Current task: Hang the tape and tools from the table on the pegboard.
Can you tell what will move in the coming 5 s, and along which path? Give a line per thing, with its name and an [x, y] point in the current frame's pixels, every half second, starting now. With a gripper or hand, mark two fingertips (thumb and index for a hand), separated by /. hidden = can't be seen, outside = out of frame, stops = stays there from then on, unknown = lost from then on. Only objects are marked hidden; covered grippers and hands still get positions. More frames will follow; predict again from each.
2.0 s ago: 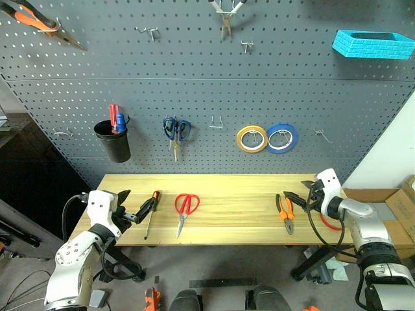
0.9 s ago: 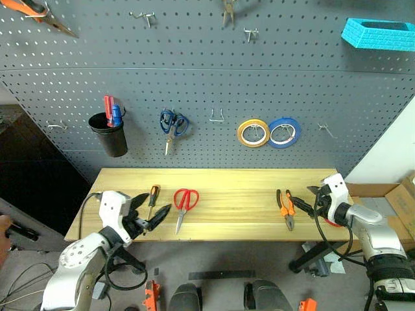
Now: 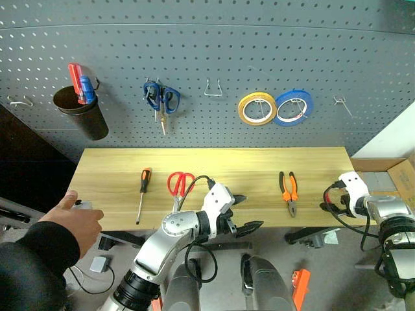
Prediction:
red tape roll: [338, 198] [337, 195] hidden [376, 139] [360, 113] [337, 114] [329, 108] [322, 102] [332, 104] stops
orange and black pliers: [289, 193] [289, 192] [292, 192] [289, 190] [289, 190] [285, 188] [283, 186] [282, 185] [288, 188] [285, 187] [283, 187]
left gripper: [247, 198]/[263, 222] [242, 196]/[259, 221] [238, 178]/[255, 201] [229, 167]/[246, 189] [227, 161]/[245, 182] [225, 162]/[243, 183] [211, 173]/[229, 193] [197, 183]/[214, 203] [192, 189]/[210, 210] [193, 189]/[212, 209] [193, 187]/[212, 206]
right gripper: [333, 194]/[322, 205] [335, 193]/[324, 200] [358, 184]/[350, 187] [360, 142]/[354, 141] [347, 116]/[340, 115] [327, 123]/[318, 124] [315, 151]/[301, 154] [304, 179]/[284, 183] [298, 183]/[279, 187] [293, 184]/[277, 187] [287, 188]/[279, 189]
human hand: [73, 192]/[102, 213] [77, 190]/[104, 211] [1, 211]/[27, 229] outside outside outside outside outside outside outside outside

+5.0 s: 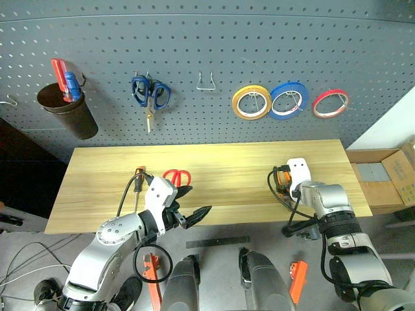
red tape roll: [330, 104] [331, 104] [338, 106] [337, 106] [338, 107] [336, 106] [335, 106] [333, 106] stops
orange and black pliers: [283, 187] [268, 186] [208, 102] [194, 51] [191, 29] [204, 39] [207, 47] [209, 67] [219, 77] stops
left gripper: [193, 187]/[212, 206] [178, 170]/[200, 187] [156, 114]/[187, 128] [148, 119]/[181, 130] [148, 123]/[181, 133] [150, 127]/[183, 135] [150, 126]/[183, 134] [150, 126]/[183, 134] [150, 125]/[183, 133] [144, 163]/[172, 169] [152, 187]/[177, 189]
right gripper: [287, 188]/[279, 189] [270, 187]/[261, 190] [216, 109]/[202, 114] [196, 63]/[183, 62] [189, 41]/[177, 37] [203, 49]/[191, 46] [209, 56]/[196, 55] [210, 75]/[198, 75] [225, 78]/[196, 82] [245, 124]/[215, 136] [237, 153]/[214, 168]

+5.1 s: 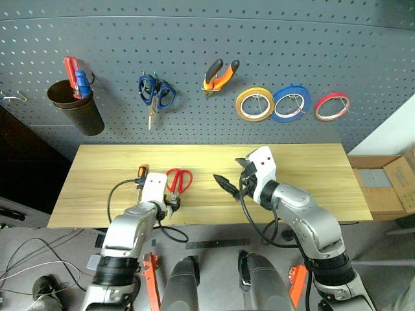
red-handled scissors: [178, 187] [175, 188] [176, 188] [175, 182] [164, 144] [153, 122] [155, 116] [158, 110] [160, 104] stops
left gripper: [153, 192]/[178, 193] [163, 196]/[181, 197] [167, 197]/[177, 197] [169, 191]/[173, 191] [162, 158]/[167, 158] [149, 137]/[154, 138] [147, 137]/[153, 137] [132, 155]/[143, 155] [117, 174]/[133, 174] [118, 178]/[135, 179] [134, 178]/[148, 179]
right gripper: [235, 159]/[213, 175] [226, 194]/[213, 220] [228, 193]/[215, 220] [232, 188]/[219, 214] [238, 177]/[226, 203] [238, 171]/[227, 197] [236, 171]/[225, 196] [232, 172]/[221, 198] [228, 174]/[216, 200] [215, 173]/[202, 199] [208, 172]/[194, 198]

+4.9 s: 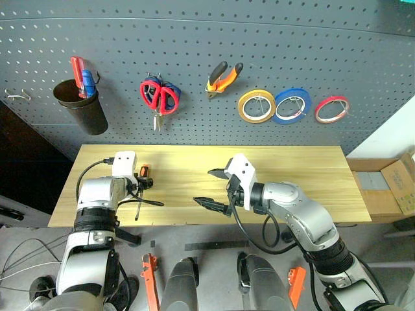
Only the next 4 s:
black and orange screwdriver: [141, 188] [141, 188] [146, 179] [102, 81] [65, 43] [55, 41] [61, 53] [64, 77] [65, 94]
left gripper: [133, 178]/[148, 179] [140, 179]/[146, 179] [145, 172]/[151, 172] [98, 81]/[109, 79] [56, 32]/[70, 30] [46, 32]/[61, 31] [51, 48]/[67, 48] [58, 69]/[84, 72] [112, 112]/[145, 119]
right gripper: [207, 172]/[193, 198] [210, 172]/[195, 197] [218, 165]/[203, 190] [217, 155]/[204, 180] [218, 121]/[195, 142] [210, 99]/[185, 120] [205, 99]/[179, 122] [208, 107]/[185, 131] [219, 129]/[200, 153]

